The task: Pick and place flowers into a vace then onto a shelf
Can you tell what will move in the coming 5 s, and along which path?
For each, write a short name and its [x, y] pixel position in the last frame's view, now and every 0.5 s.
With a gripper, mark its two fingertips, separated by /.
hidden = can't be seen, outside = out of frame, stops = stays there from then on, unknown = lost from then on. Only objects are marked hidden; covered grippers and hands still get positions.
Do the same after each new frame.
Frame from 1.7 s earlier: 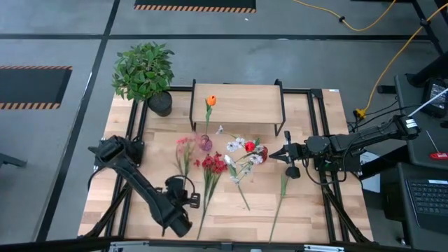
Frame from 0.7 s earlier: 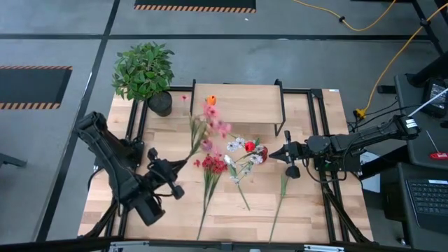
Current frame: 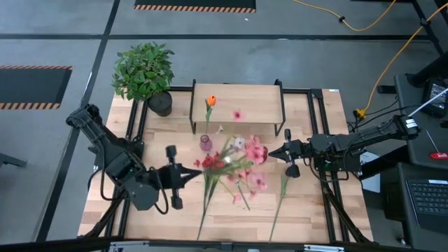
pink flower bunch: [237, 161] [241, 169] [246, 177] [246, 181] [246, 183] [245, 183] [245, 179] [245, 176] [246, 176] [251, 174] [264, 168]
robot's left gripper: [201, 171]/[201, 171] [216, 187]/[216, 187] [221, 187]/[221, 187] [229, 190]/[229, 190] [229, 193]/[229, 193] [230, 189]/[230, 190] [233, 184]/[233, 184] [236, 179]/[236, 179] [236, 180]/[236, 180] [234, 182]/[233, 186] [225, 183]/[225, 194]
robot's right gripper: [268, 155]/[268, 154] [270, 161]/[270, 160] [279, 170]/[279, 170] [260, 184]/[260, 184] [244, 188]/[244, 188] [237, 192]/[237, 187] [234, 194]/[233, 183] [232, 188]/[231, 177] [231, 183]/[231, 182] stops

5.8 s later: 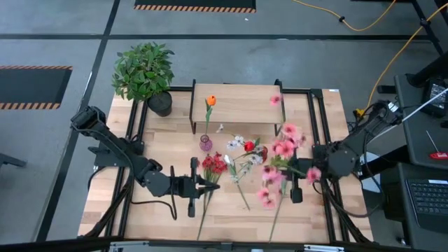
pink flower bunch: [284, 158] [297, 145] [300, 133] [298, 126] [292, 123] [283, 123] [273, 129] [263, 133] [252, 135] [244, 135] [244, 134]
robot's left gripper: [220, 186]/[220, 186] [218, 178]/[218, 178] [220, 172]/[220, 172] [220, 171]/[220, 171] [220, 171]/[220, 171] [220, 171]/[220, 171] [220, 171]/[220, 171] [220, 172]/[220, 172] [218, 177]/[218, 178] [217, 171]/[217, 171] [204, 168]/[204, 168]
robot's right gripper: [265, 169]/[265, 169] [275, 160]/[275, 160] [276, 149]/[276, 149] [274, 143]/[274, 143] [271, 141]/[271, 141] [266, 142]/[266, 142] [263, 146]/[264, 144] [262, 149]/[264, 141] [267, 148]/[270, 138] [273, 148]/[275, 139] [270, 143]/[270, 142]

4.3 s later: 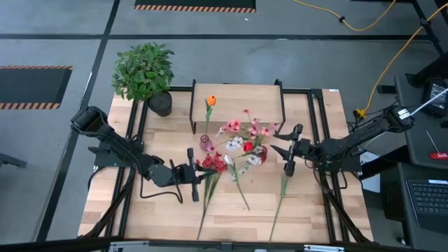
robot's left gripper: [217, 171]/[217, 171] [211, 170]/[211, 170] [201, 170]/[201, 170] [200, 173]/[200, 174] stops
robot's right gripper: [271, 145]/[273, 136] [273, 141]/[273, 140] [268, 148]/[268, 148] [270, 168]/[270, 168] [280, 192]/[280, 192] [283, 194]/[284, 194] [280, 195]/[288, 192] [281, 196]/[289, 195] [278, 193]/[286, 192] [279, 193]/[286, 192] [279, 191]/[283, 190]

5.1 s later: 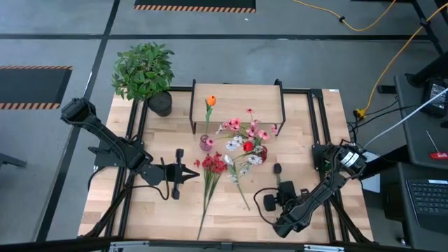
black tulip: [279, 197] [278, 197] [269, 202] [245, 198] [231, 194] [227, 194] [225, 191] [224, 186] [223, 181] stops
robot's left gripper: [200, 174]/[200, 174] [200, 175]/[200, 175] [200, 175]/[200, 175] [201, 175]/[201, 175] [201, 176]/[201, 176] [202, 181]/[202, 182] [214, 180]/[212, 188] [226, 177]/[224, 189] [229, 172]/[227, 183] [228, 178]/[225, 188] [229, 174]/[228, 179]
robot's right gripper: [281, 190]/[282, 190] [279, 194]/[280, 193] [270, 199]/[270, 199] [249, 201]/[249, 201] [224, 194]/[224, 194] [226, 199]/[226, 199] [225, 189]/[225, 189] [225, 187]/[225, 187] [223, 180]/[223, 180] stops

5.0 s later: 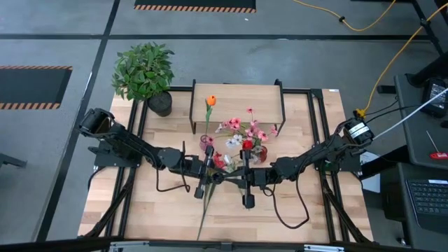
black tulip: [222, 180] [221, 179] [221, 179] [199, 158] [192, 141] [196, 131] [198, 128] stops
robot's left gripper: [229, 174]/[228, 179] [229, 177]/[229, 177] [223, 174]/[223, 174] [206, 160]/[206, 160] [196, 139]/[196, 139] [201, 132]/[201, 132] [204, 130]/[204, 130] [204, 130]/[204, 131] [204, 131]/[204, 131] [205, 129]/[205, 129] [201, 131]/[201, 131]
robot's right gripper: [222, 178]/[222, 178] [222, 181]/[222, 177] [224, 187]/[224, 179] [233, 194]/[233, 190] [234, 204]/[234, 204] [232, 196]/[232, 196] [232, 196]/[232, 196] [232, 197]/[232, 196] [232, 197]/[232, 196] [231, 194]/[231, 194] [230, 193]/[230, 192]

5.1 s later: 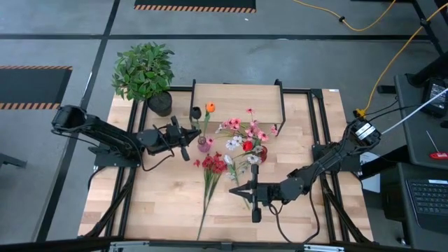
white tulip: [237, 181] [237, 181] [237, 181] [237, 181] [237, 181] [237, 181] [237, 181] [239, 184] [245, 193] [252, 202] [255, 207]
robot's left gripper: [201, 131]/[201, 131] [202, 132]/[203, 135] [201, 131]/[204, 138] [194, 130]/[197, 138] [191, 146]/[193, 153] [198, 169]/[200, 175] [202, 184]/[205, 190] [204, 186]/[207, 192] [204, 191]/[207, 197] [204, 194]/[205, 196] [194, 188]/[194, 188]
robot's right gripper: [230, 192]/[230, 192] [230, 192]/[230, 192] [230, 193]/[230, 192] [230, 193]/[230, 192] [231, 193]/[231, 193] [242, 204]/[242, 203] [246, 206]/[246, 206] [249, 212]/[249, 212] stops

